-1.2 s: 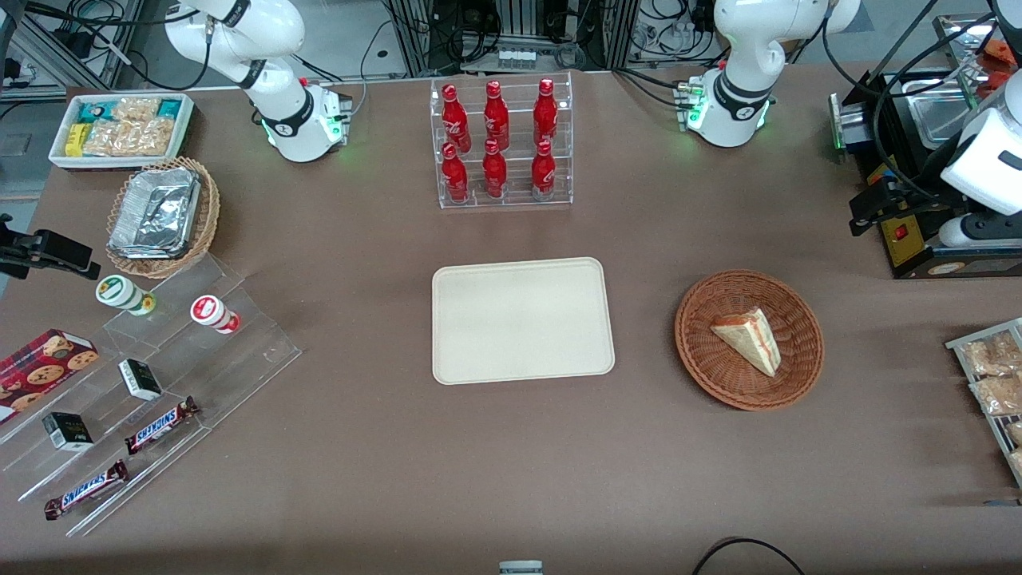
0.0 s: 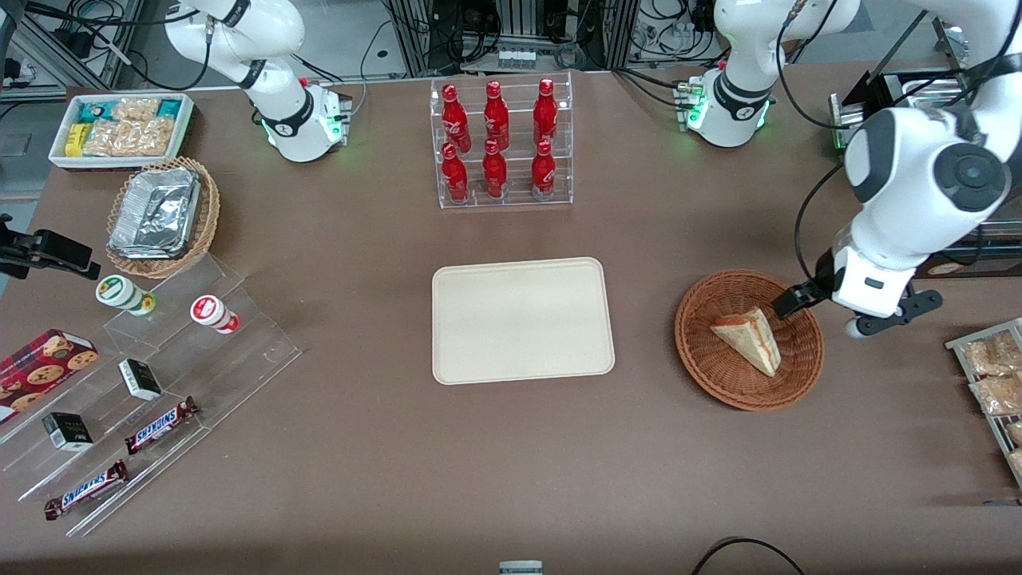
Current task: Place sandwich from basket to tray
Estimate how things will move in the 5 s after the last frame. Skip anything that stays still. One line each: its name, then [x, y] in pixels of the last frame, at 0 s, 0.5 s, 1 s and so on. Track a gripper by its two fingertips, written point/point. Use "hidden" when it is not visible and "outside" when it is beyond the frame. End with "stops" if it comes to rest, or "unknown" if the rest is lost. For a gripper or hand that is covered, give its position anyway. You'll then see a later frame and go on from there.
triangular sandwich: [751, 340] [751, 340] [751, 340] [757, 341] [766, 336] [724, 317] [613, 320] [542, 326] [524, 322] stops
gripper: [782, 313]/[828, 295] [754, 326]/[785, 298] [738, 334]/[766, 307] [739, 335]/[753, 322] [762, 326]/[768, 320] [722, 288]/[731, 284] [596, 291]/[605, 289] [528, 297]/[536, 296] [519, 300]/[527, 300] [515, 298]/[528, 297] [502, 289]/[548, 287]

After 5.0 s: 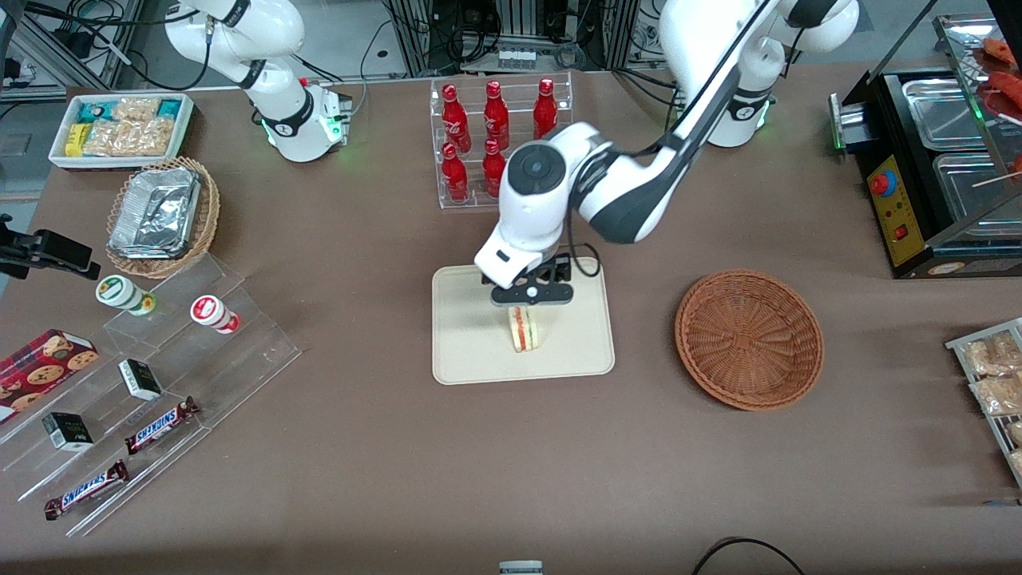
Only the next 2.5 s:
gripper: [501, 289]/[548, 287] [607, 273]/[664, 259] [729, 253]/[791, 240] [817, 241]/[882, 236] [857, 233]/[923, 232] [861, 253]/[929, 254]

